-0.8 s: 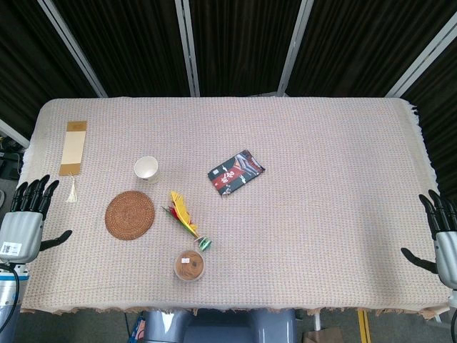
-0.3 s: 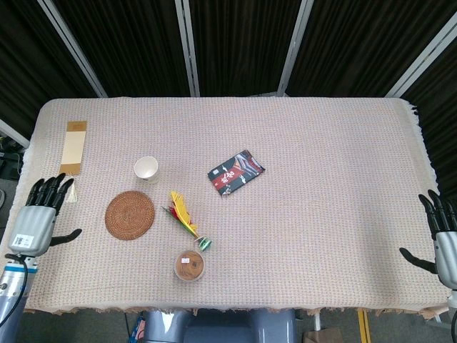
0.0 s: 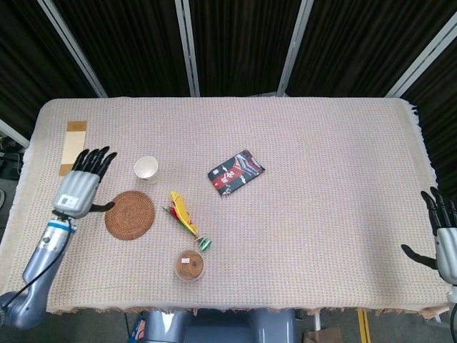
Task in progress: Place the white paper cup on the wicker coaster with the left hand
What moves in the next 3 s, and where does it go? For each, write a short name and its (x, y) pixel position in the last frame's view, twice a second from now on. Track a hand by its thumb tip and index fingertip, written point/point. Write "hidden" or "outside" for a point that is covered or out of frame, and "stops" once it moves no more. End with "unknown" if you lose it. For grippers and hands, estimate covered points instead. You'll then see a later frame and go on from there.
white paper cup: (147, 169) (147, 169) (150, 173) (149, 172) (131, 188) (120, 209) (125, 209)
left robot hand: (114, 204)/(116, 153) (139, 182)/(145, 136) (148, 183)/(150, 155) (150, 182)/(151, 159) (130, 199)/(134, 175) (119, 220)/(124, 196) (122, 222)/(134, 187)

